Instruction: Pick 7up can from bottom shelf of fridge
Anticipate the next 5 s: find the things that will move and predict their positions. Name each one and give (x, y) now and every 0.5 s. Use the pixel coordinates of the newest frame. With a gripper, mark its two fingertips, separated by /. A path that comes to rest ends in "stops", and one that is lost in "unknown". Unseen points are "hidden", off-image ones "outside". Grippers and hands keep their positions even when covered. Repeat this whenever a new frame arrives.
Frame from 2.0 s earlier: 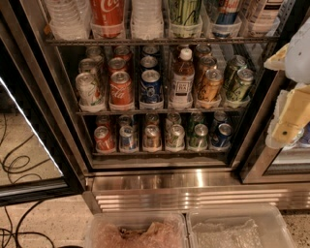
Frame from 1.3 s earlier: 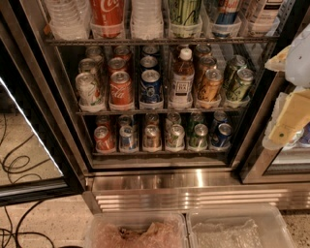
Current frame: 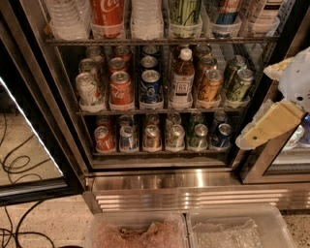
robot gripper: (239, 144)/(265, 71) (197, 140)/(244, 90) (183, 134)/(238, 93) (181, 131)/(238, 93) (168, 150)/(225, 115) (155, 166)/(213, 135) (155, 163)/(214, 134) (156, 170)/(214, 146) (162, 187)/(218, 173) (162, 208)/(218, 199) (159, 211)/(217, 202)

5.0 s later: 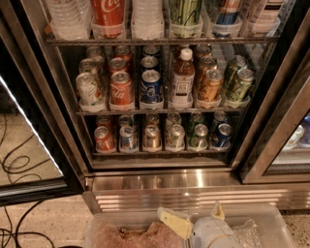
robot gripper: (159, 211)/(217, 202) (151, 201)/(210, 193) (154, 193)/(214, 190) (151, 194)/(211, 190) (145, 195)/(202, 190) (143, 196)/(201, 191) (139, 197)/(197, 191) (143, 192)/(199, 193) (148, 188)/(204, 193) (149, 183)/(205, 190) (155, 174)/(211, 181)

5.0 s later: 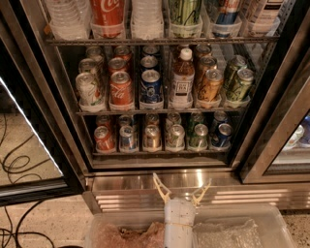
robot gripper: (155, 174)/(211, 181) (152, 175)/(208, 178) (149, 173)/(204, 170) (148, 170)/(201, 162) (149, 166)/(201, 160) (152, 161)/(198, 158) (158, 157)/(191, 155) (158, 157)/(191, 154) (157, 155)/(190, 153) (157, 154)/(190, 151) (160, 151)/(186, 149)

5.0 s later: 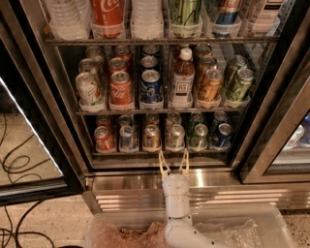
robot gripper: (160, 151)/(186, 149) (159, 151)/(187, 149) (156, 149)/(187, 146) (156, 147)/(186, 144) (155, 144)/(185, 142) (159, 139)/(186, 138) (162, 134)/(188, 133) (162, 133)/(188, 133) (162, 134)/(189, 134) (164, 134)/(187, 134) (165, 134)/(186, 134)

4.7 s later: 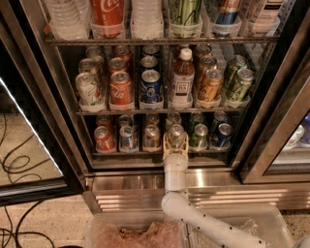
7up can: (175, 136) (175, 136) (175, 135) (175, 134) (175, 133) (176, 133) (179, 137) (180, 146) (178, 157) (175, 165) (173, 166)
robot gripper: (165, 134)/(186, 134) (165, 134)/(186, 134) (165, 133)/(186, 133) (165, 132)/(186, 132) (164, 130)/(186, 130) (165, 130)/(188, 130) (167, 135)/(191, 133) (168, 147)/(192, 142) (166, 161)/(189, 150) (164, 170)/(186, 156) (161, 171)/(183, 157)

